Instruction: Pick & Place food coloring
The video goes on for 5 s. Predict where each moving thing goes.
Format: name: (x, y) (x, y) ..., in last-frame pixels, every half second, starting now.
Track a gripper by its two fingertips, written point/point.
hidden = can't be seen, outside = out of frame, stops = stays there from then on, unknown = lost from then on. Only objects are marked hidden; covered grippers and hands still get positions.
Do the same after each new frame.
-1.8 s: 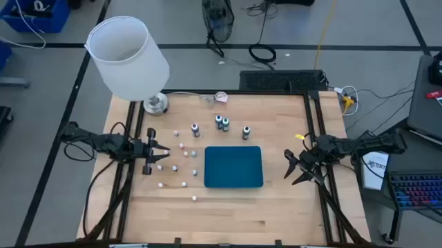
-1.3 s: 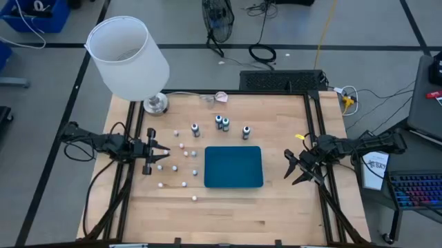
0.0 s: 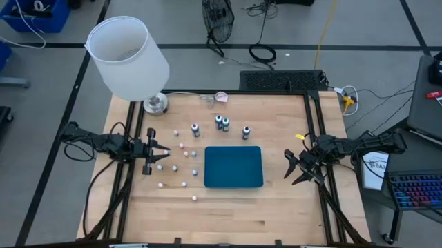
robot's right gripper: (290, 184)/(284, 179) (290, 184)/(284, 179) (290, 184)/(284, 179) (281, 172)/(277, 165) (279, 168)/(275, 161) (278, 166)/(275, 159) (267, 130)/(271, 123) (246, 124)/(250, 116) (243, 129)/(248, 120) (243, 134)/(247, 125) (242, 135)/(245, 126)

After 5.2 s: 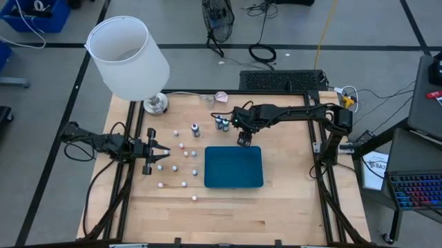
black food coloring bottle: hidden hidden hidden hidden (242, 131) (244, 150) hidden hidden hidden hidden hidden
robot's right gripper: (242, 135)/(245, 126) (242, 134)/(245, 127) (243, 134)/(246, 127) (246, 135)/(248, 129) (241, 132)/(243, 127) (245, 147)/(247, 141) (249, 161)/(251, 156) (251, 156)/(253, 151) (253, 154)/(255, 148) (253, 155)/(255, 148) (248, 151)/(252, 143)

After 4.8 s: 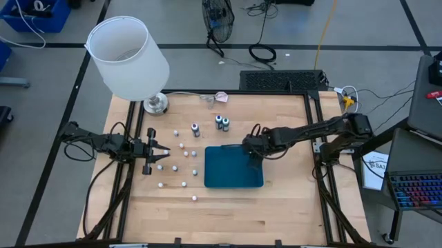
green food coloring bottle: (225, 125) (225, 125) hidden hidden hidden hidden hidden hidden hidden (227, 140) hidden
robot's right gripper: (252, 154)/(256, 146) (236, 141)/(239, 132) (228, 121)/(234, 112) (225, 123)/(228, 114) (223, 125)/(226, 116) (224, 126)/(227, 117) (222, 124)/(225, 117) (223, 123)/(225, 119) (224, 127)/(226, 121) (232, 156)/(233, 149) (250, 168)/(251, 161)

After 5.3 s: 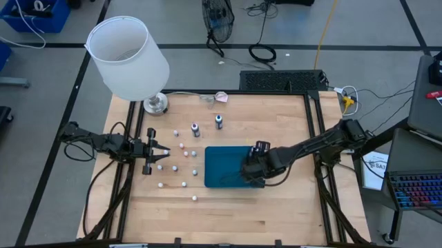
robot's right gripper: (254, 164)/(255, 158) (254, 159)/(256, 152) (254, 159)/(257, 151) (236, 148)/(239, 140) (217, 122)/(221, 112) (214, 121)/(218, 112) (216, 123)/(220, 114) (215, 125)/(219, 116) (215, 123)/(219, 115) (213, 122)/(215, 118) (212, 125)/(213, 120)

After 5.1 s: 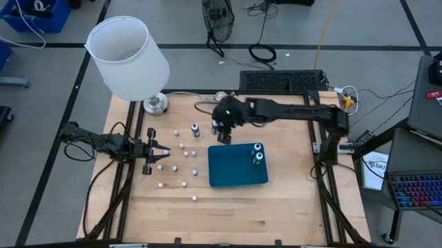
blue food coloring bottle: (215, 127) hidden hidden (260, 174) stops
robot's right gripper: (213, 127)/(214, 122) (239, 163)/(240, 156) (255, 172)/(257, 166) (256, 172)/(258, 166) (258, 174)/(260, 169) (258, 176)/(261, 167) (252, 166)/(255, 156) (220, 135)/(222, 124) (198, 128)/(200, 118) (196, 130)/(198, 121) (194, 131)/(196, 122)

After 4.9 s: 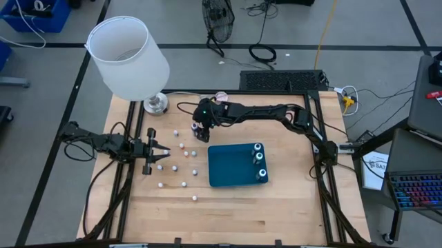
purple food coloring bottle: (195, 130) (195, 130) (195, 130) (195, 129) (197, 132) (210, 147) (231, 152) (243, 150) (245, 152) stops
robot's right gripper: (194, 131)/(196, 122) (192, 133)/(194, 124) (193, 130)/(195, 122) (191, 130)/(192, 123) (190, 133)/(191, 129) (202, 145)/(202, 139) (229, 153)/(230, 148) (238, 150)/(239, 145) (242, 152)/(244, 147) (243, 153)/(245, 145) (241, 149)/(244, 140)

